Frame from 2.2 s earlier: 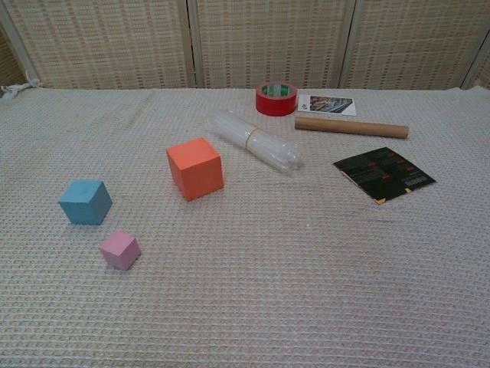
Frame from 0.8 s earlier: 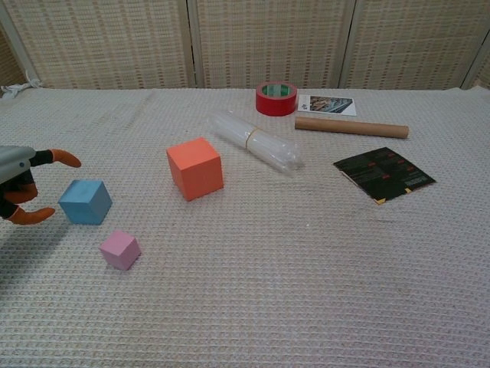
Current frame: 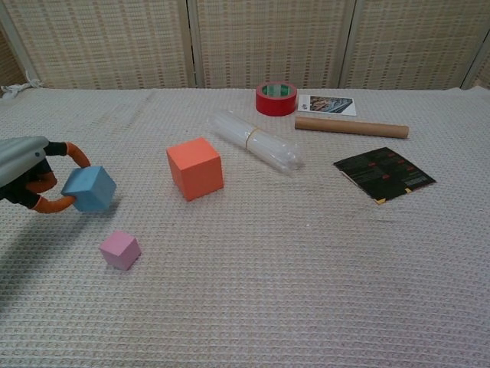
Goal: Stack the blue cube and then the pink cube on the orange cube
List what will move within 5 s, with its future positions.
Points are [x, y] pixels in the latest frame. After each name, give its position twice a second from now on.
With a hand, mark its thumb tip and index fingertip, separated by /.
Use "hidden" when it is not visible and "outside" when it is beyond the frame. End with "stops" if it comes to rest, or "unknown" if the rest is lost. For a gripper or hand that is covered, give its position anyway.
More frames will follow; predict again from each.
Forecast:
blue cube: [90, 189] [102, 155] [134, 128] [170, 119] [196, 125] [192, 131] [189, 135] [187, 139] [187, 140] [188, 139] [192, 139]
robot hand: [74, 199]/[88, 168] [86, 165]/[99, 133] [118, 136]/[133, 106] [152, 125]/[174, 97] [177, 129]/[203, 103] [174, 133]/[200, 111] [171, 137]/[196, 115] [168, 141]/[195, 120] [168, 142]/[195, 120] [169, 142]/[197, 120] [171, 142]/[202, 118]

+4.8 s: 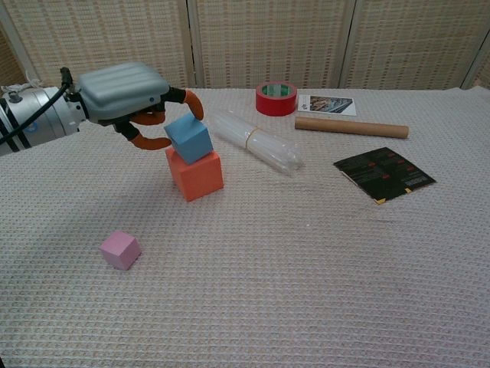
pink cube: [120, 250] [120, 250] [120, 250] [120, 250] [120, 251] [116, 244] [102, 200] [104, 122] [130, 99] [162, 107] [182, 110]
robot hand: [171, 142]/[201, 119] [171, 142]/[204, 116] [140, 176]/[178, 136] [94, 249]/[135, 206] [104, 268]/[138, 230] [103, 253]/[122, 231] [89, 210]/[107, 187] [94, 134]/[104, 107] [122, 110]/[125, 85] [156, 116]/[155, 93] [177, 119]/[175, 98]

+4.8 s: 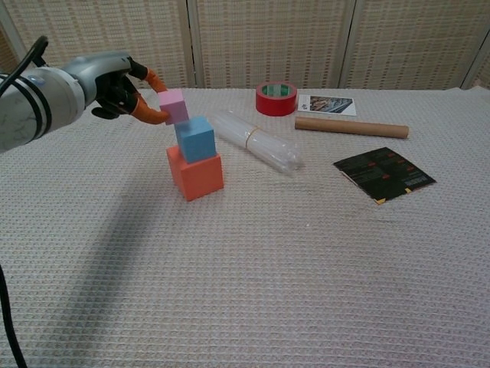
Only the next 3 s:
pink cube: [174, 107] [194, 116] [189, 115] [186, 115] stops
robot hand: [168, 116]/[166, 94] [190, 125]/[188, 103] [185, 123]/[182, 102] [182, 123]/[181, 102] [176, 121]/[180, 100] [88, 134]/[105, 94] [2, 148]/[31, 90]

